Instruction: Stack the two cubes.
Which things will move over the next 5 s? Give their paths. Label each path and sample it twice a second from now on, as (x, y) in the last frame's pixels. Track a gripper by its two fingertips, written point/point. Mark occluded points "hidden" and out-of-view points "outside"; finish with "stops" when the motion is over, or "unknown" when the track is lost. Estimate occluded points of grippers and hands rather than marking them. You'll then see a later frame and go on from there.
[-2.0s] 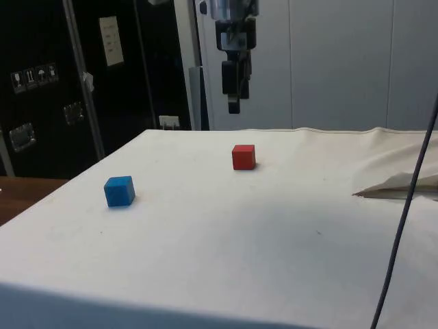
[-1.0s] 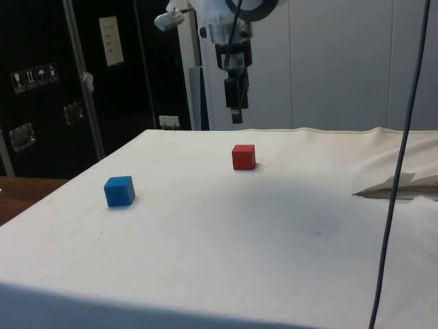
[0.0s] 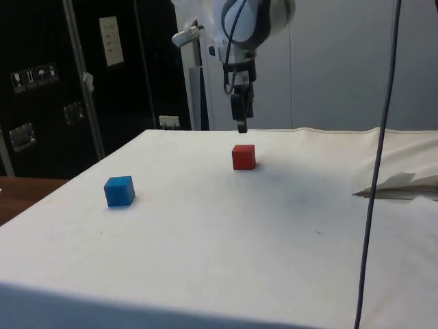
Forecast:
red cube: (244, 157) (244, 157) (244, 157) (244, 157) (244, 157) (244, 157) (244, 157) (240, 153) (227, 136) (207, 123) (183, 112)
black robot gripper: (242, 132)/(249, 117) (239, 137)/(247, 123) (236, 141)/(245, 128) (237, 148)/(245, 135) (238, 156)/(245, 142) (240, 163)/(246, 149) (237, 169)/(243, 157) (235, 166)/(240, 158) (220, 147)/(227, 140) (201, 135)/(208, 127) (174, 123)/(184, 117)

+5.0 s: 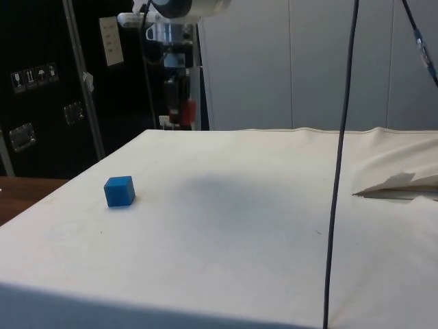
red cube: (183, 112) (172, 108) (157, 100) (135, 95) (120, 97) (110, 105) (100, 115) (103, 137) (109, 158) (109, 168) (113, 171)
black robot gripper: (174, 123)/(184, 117) (164, 119)/(174, 112) (148, 112)/(159, 105) (126, 107)/(138, 100) (111, 109)/(123, 102) (101, 117)/(114, 110) (90, 128)/(103, 120) (92, 151)/(106, 141) (100, 172)/(112, 162) (100, 182)/(112, 172) (104, 184)/(116, 175)

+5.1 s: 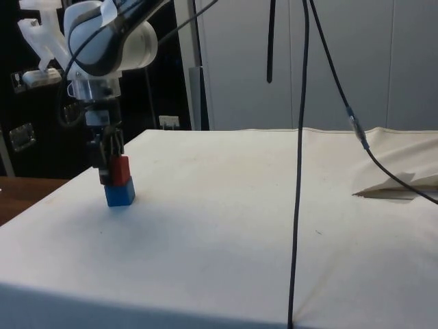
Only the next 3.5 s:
black robot gripper: (105, 184)/(117, 175) (101, 177)/(119, 163) (96, 162)/(117, 150) (101, 147)/(122, 136) (110, 133)/(130, 126) (124, 120)/(142, 114) (140, 109)/(156, 103) (151, 100)/(166, 95)

